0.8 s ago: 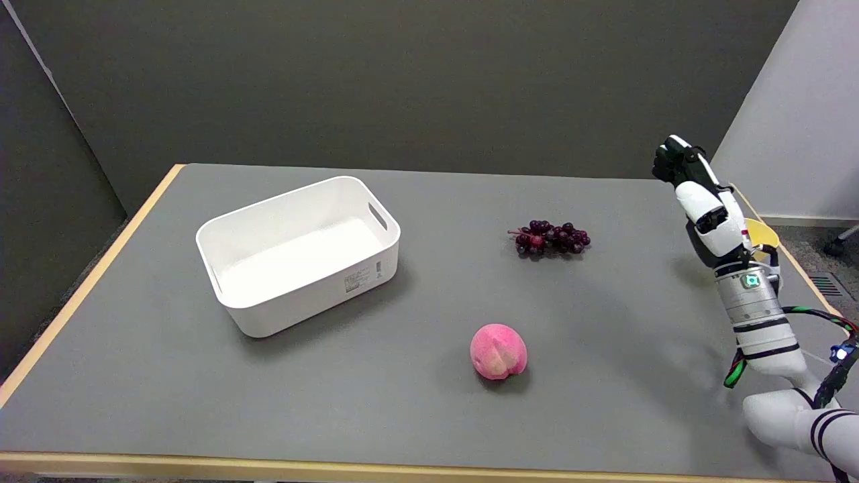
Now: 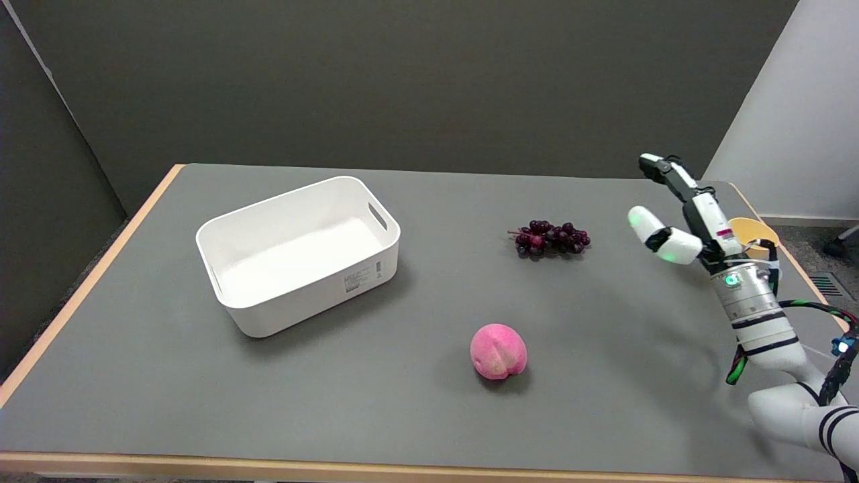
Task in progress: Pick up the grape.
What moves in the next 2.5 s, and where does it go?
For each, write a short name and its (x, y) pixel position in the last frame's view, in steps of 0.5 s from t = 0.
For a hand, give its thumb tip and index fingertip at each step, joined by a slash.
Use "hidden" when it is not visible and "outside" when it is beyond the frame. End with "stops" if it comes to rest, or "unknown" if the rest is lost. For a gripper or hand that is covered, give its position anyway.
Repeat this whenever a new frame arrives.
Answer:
white five-fingered robot hand: (635, 212)/(643, 161) (597, 216)/(614, 168) (560, 220)/(585, 174) (532, 235)/(560, 194) (516, 247)/(540, 215) (512, 249)/(527, 225)

